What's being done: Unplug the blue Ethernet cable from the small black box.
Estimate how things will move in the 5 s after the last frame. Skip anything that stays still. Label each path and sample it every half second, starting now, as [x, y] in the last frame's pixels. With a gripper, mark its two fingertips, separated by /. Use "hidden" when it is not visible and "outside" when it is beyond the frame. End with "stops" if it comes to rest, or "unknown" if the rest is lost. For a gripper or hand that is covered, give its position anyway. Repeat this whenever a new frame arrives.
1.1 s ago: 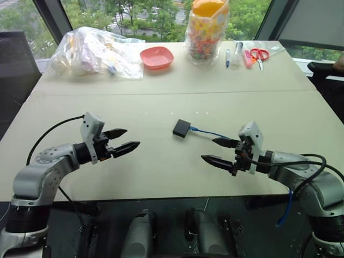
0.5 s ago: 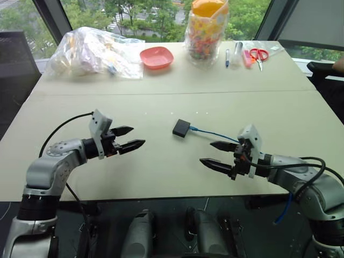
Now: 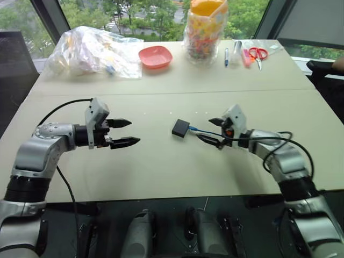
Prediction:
small black box: [181, 128] [177, 124] [187, 106] [177, 94] [175, 92] [173, 80] [171, 69] [173, 71] [174, 73] [174, 74] [169, 74]
blue Ethernet cable: [255, 159] [248, 154] [253, 142] [249, 133] [249, 132] [252, 120] [256, 106] [256, 108] [255, 110] [254, 111] [259, 110]
left gripper: [132, 123]/[140, 139] [132, 126]/[141, 142] [137, 97]/[146, 107] [166, 89]/[170, 95] [172, 87]/[174, 91] [170, 78]/[171, 78] [168, 67]/[169, 64] [169, 69]/[170, 66] [170, 71]/[171, 68] [170, 73]/[171, 69] [166, 72]/[167, 69]
right gripper: [208, 120]/[196, 135] [189, 120]/[185, 126] [196, 103]/[195, 106] [188, 88]/[186, 93] [188, 84]/[185, 96] [189, 78]/[185, 86] [190, 73]/[186, 69] [189, 70]/[186, 66] [188, 67]/[186, 64] [187, 65]/[185, 61] [196, 59]/[194, 56]

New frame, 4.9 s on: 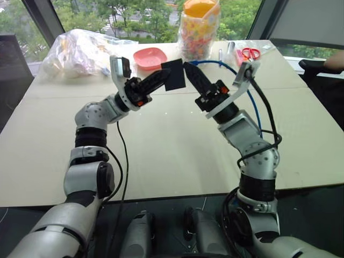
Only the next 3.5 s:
small black box: [173, 75] [155, 73] [168, 91] [166, 91] [166, 94] [171, 101] [174, 108] [170, 109]
blue Ethernet cable: [253, 111] [284, 105] [290, 30] [258, 69] [254, 91] [246, 103] [243, 106] [242, 108]
left gripper: [169, 73]/[170, 69] [151, 71]/[152, 68] [164, 91]/[166, 89] [163, 88]/[166, 91] [163, 90]/[166, 95] [169, 97]/[172, 103] [168, 103]/[174, 112] [156, 102]/[168, 114]
right gripper: [186, 65]/[184, 62] [235, 35]/[233, 32] outside [227, 57]/[220, 60] [230, 94]/[216, 99] [217, 111]/[199, 116] [210, 108]/[192, 112] [218, 107]/[198, 111]

